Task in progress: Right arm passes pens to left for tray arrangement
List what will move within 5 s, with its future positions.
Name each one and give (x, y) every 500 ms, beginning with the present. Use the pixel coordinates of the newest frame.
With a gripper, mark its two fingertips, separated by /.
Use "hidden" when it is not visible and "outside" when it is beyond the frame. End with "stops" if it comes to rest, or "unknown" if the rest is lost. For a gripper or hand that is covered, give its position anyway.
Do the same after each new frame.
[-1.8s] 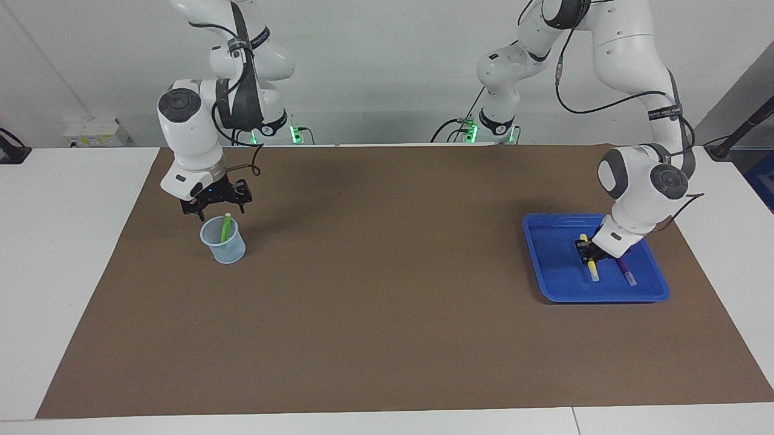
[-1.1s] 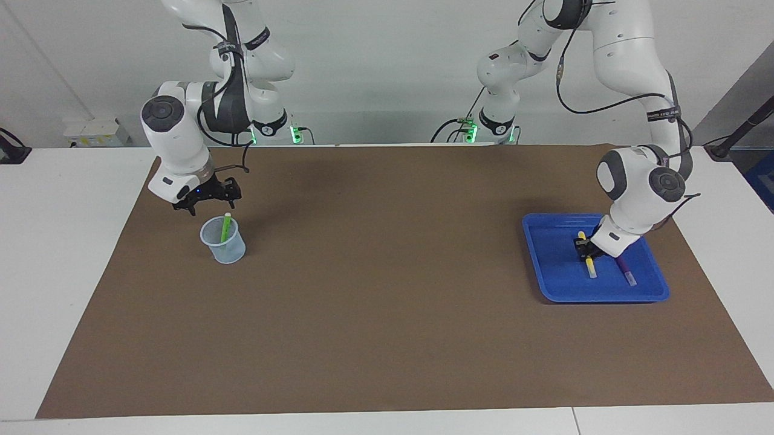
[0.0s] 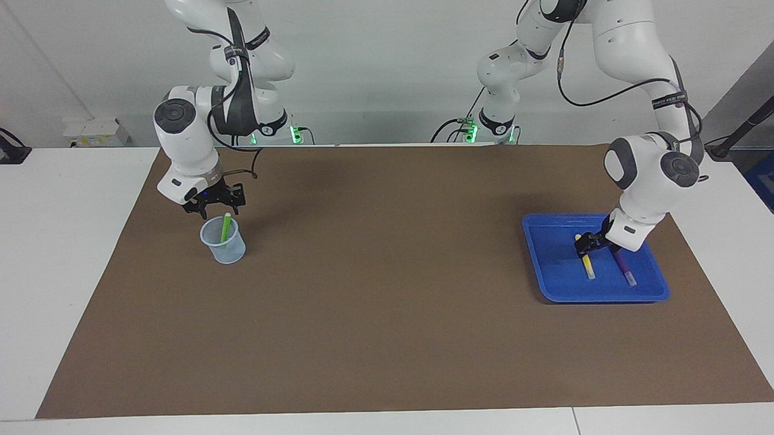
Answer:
green pen: (225, 236) (224, 236) (223, 236) (224, 234) (224, 234) (217, 227) (215, 206) (254, 181) (312, 163) (340, 149) (365, 132)
robot's left gripper: (582, 253)/(613, 247) (587, 241)/(619, 234) (592, 228)/(624, 221) (591, 228)/(622, 219) (591, 228)/(622, 219) (586, 229)/(615, 217) (534, 222)/(561, 205) (489, 208)/(509, 187) (468, 188)/(481, 166) (440, 177)/(448, 154) (436, 177)/(434, 151)
robot's right gripper: (207, 217)/(236, 213) (211, 217)/(232, 214) (216, 216)/(227, 215) (215, 217)/(227, 215) (217, 217)/(224, 216) (208, 207)/(214, 206) (206, 186)/(213, 185) (238, 160)/(244, 157) (292, 145)/(297, 141) (328, 128)/(332, 123) (342, 120)/(346, 114)

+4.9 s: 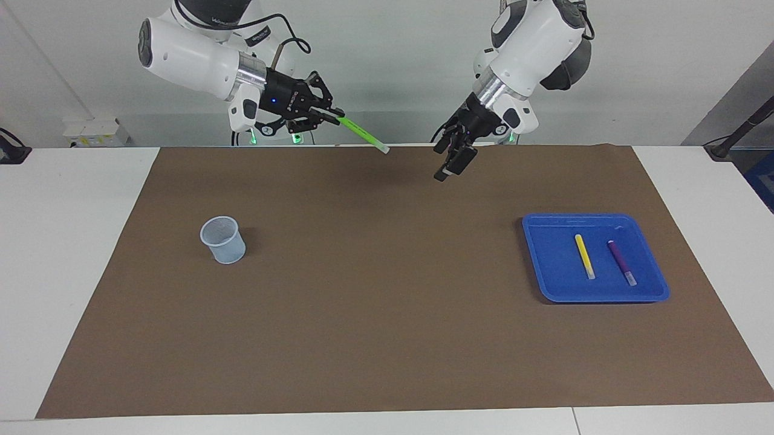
green pen: (362, 133) (385, 128) (387, 128) (388, 127) (388, 127) (388, 127) (388, 126) (388, 126) (428, 149) (498, 173) (548, 188)
robot's left gripper: (439, 178)/(437, 152) (429, 175)/(429, 149) (393, 147)/(401, 123) (384, 134)/(389, 114) (387, 132)/(389, 116) (385, 132)/(387, 118) (384, 130)/(385, 126) (385, 131)/(385, 126) (424, 154)/(424, 149) (497, 182)/(498, 177) (553, 194)/(554, 190)
robot's right gripper: (340, 121)/(343, 115) (363, 116)/(367, 110) (363, 116)/(366, 110) (364, 115)/(367, 108) (364, 115)/(367, 108) (364, 115)/(367, 108) (363, 116)/(366, 110) (364, 118)/(369, 109) (348, 136)/(370, 105) (307, 153)/(336, 126) (262, 163)/(297, 142)

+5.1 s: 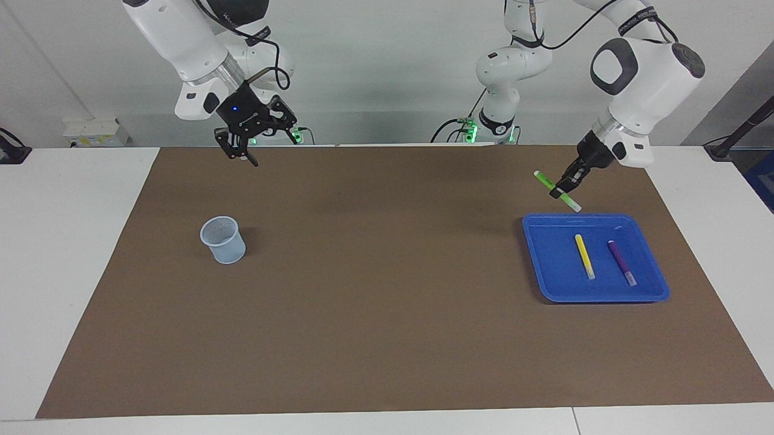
green pen: (558, 191) (565, 232) (561, 255) (561, 259) (558, 261) (556, 262) (562, 262) (570, 262) (580, 262) stops
robot's left gripper: (559, 200)/(561, 197) (562, 234)/(566, 232) (558, 256)/(563, 255) (556, 259)/(562, 259) (551, 261)/(557, 261) (544, 259)/(572, 259) (563, 222)/(596, 221) (583, 185)/(619, 181) (606, 166)/(643, 161) stops
robot's right gripper: (250, 165)/(287, 145) (208, 169)/(249, 154) (165, 173)/(210, 164) (157, 177)/(202, 169) (158, 187)/(203, 178) (151, 179)/(198, 169) (151, 176)/(197, 166) (156, 175)/(202, 167) (157, 174)/(203, 168) stops

